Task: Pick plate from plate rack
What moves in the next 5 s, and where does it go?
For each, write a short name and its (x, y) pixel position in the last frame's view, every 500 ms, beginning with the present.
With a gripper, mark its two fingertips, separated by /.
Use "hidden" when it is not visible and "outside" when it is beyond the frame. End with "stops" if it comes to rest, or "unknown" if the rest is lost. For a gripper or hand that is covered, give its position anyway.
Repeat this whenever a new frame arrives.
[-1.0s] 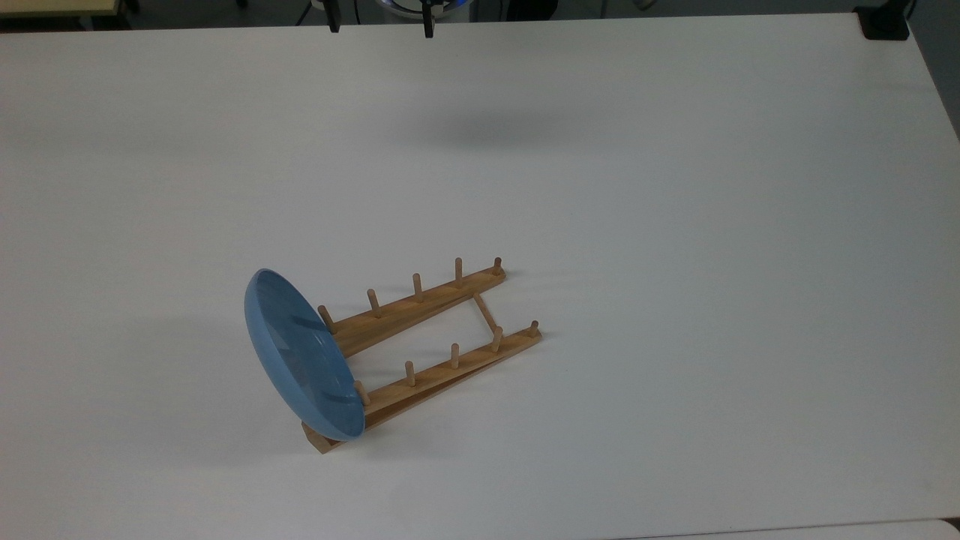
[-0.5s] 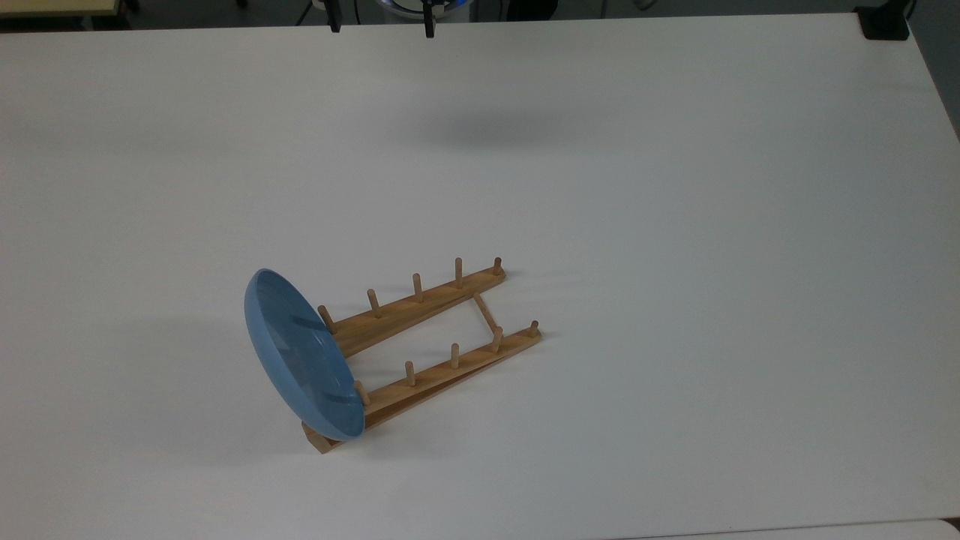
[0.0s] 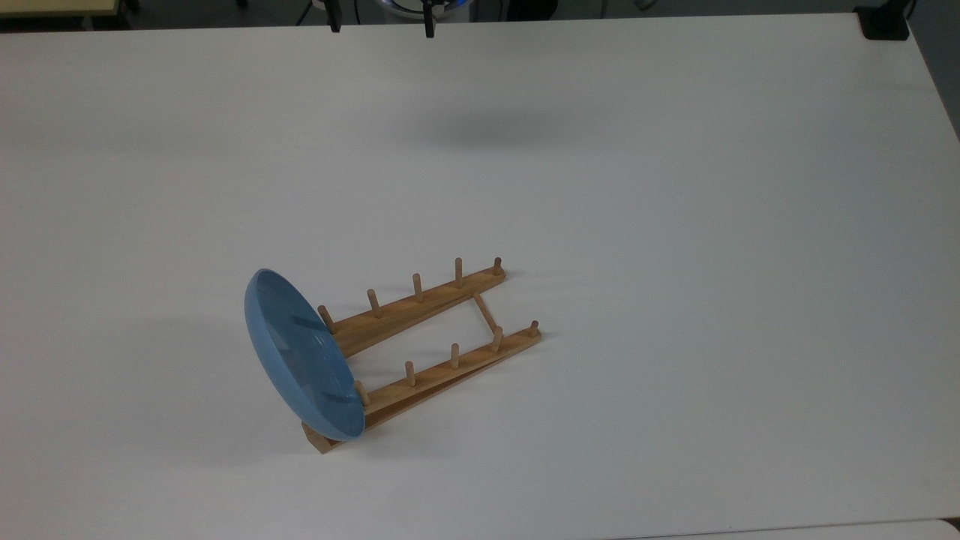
blue plate: (305, 355) (305, 355) (305, 355) (305, 355) (305, 355) (305, 356) (310, 365) (303, 331) (322, 232) (373, 112) (381, 102)
wooden plate rack: (403, 348) (403, 348) (403, 348) (403, 348) (403, 348) (405, 349) (424, 360) stops
gripper: (341, 26)/(427, 31) (341, 30)/(428, 30) (306, 61)/(394, 56) (256, 170)/(350, 169) (241, 253)/(334, 254) (237, 303)/(305, 308) (253, 309)/(265, 310) (221, 287)/(229, 288) (258, 187)/(266, 187) (300, 79)/(306, 78) (320, 101)/(324, 99)

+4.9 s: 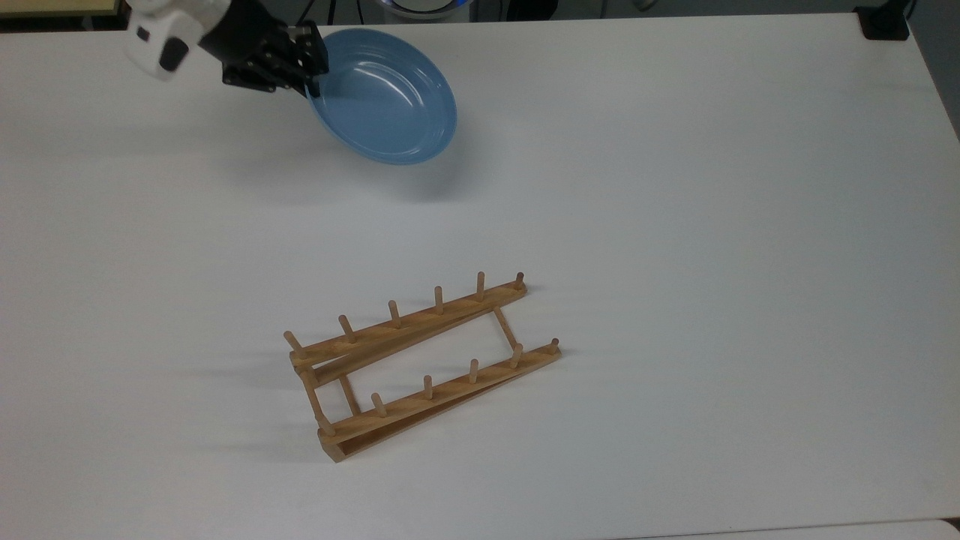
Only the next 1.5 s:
blue plate: (381, 96) (383, 131) (384, 156) (384, 160)
gripper: (316, 95)/(321, 92) (322, 141)/(326, 139) (320, 155)/(333, 151) (255, 132)/(313, 121)

